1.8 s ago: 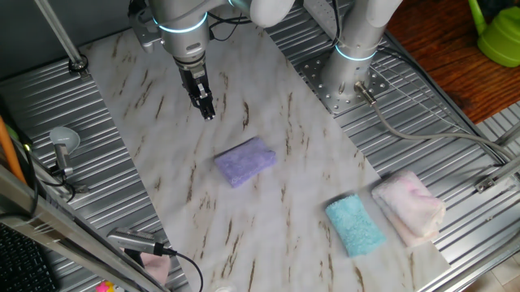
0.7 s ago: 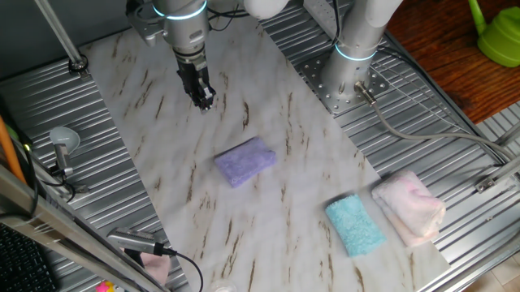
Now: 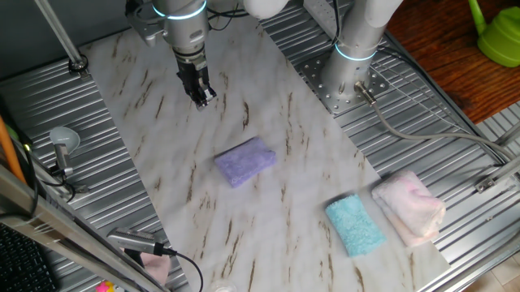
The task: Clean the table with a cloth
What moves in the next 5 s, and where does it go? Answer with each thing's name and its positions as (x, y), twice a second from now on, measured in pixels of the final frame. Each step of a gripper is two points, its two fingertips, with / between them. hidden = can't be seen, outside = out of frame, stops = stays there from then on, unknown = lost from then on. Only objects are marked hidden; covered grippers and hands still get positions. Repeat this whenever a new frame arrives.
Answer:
gripper: (200, 108)/(200, 108) (193, 110)/(193, 110) (182, 109)/(182, 109) (182, 101)/(182, 101) (181, 102)/(181, 102) (181, 102)/(181, 102) (182, 102)/(182, 102) (190, 112)/(190, 112) (202, 134)/(202, 134) (204, 135)/(204, 135) (207, 134)/(207, 134)

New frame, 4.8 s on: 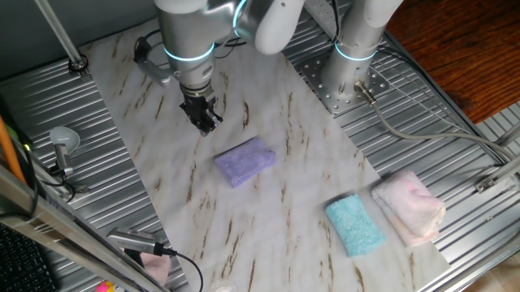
purple cloth: (245, 161) (245, 161) (245, 161) (245, 161) (245, 161) (245, 162) (245, 162) (243, 161) (238, 152) (237, 152) (235, 148)
gripper: (204, 134)/(204, 134) (224, 134)/(222, 133) (241, 143)/(231, 136) (242, 142)/(232, 135) (240, 149)/(231, 142) (241, 157)/(232, 150) (240, 159)/(232, 153) (235, 153)/(234, 153) (228, 144)/(228, 144) stops

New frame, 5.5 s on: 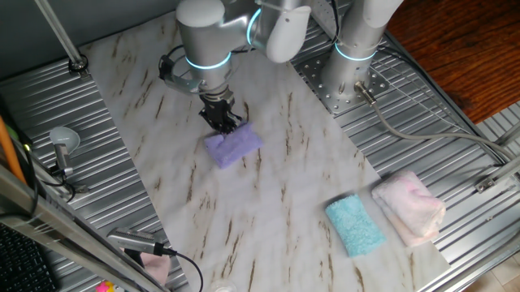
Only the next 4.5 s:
purple cloth: (233, 144) (227, 136) (225, 134) (225, 132) (223, 129) (217, 118) (216, 118) (214, 114) (212, 110) (210, 108)
gripper: (223, 135)/(222, 135) (216, 129)/(216, 128) (215, 126)/(214, 126) (215, 127)/(215, 127) (212, 121)/(211, 121) (207, 111)/(207, 111) (207, 112)/(206, 111) (206, 110)/(206, 110) (200, 101)/(200, 101) (200, 100)/(199, 100)

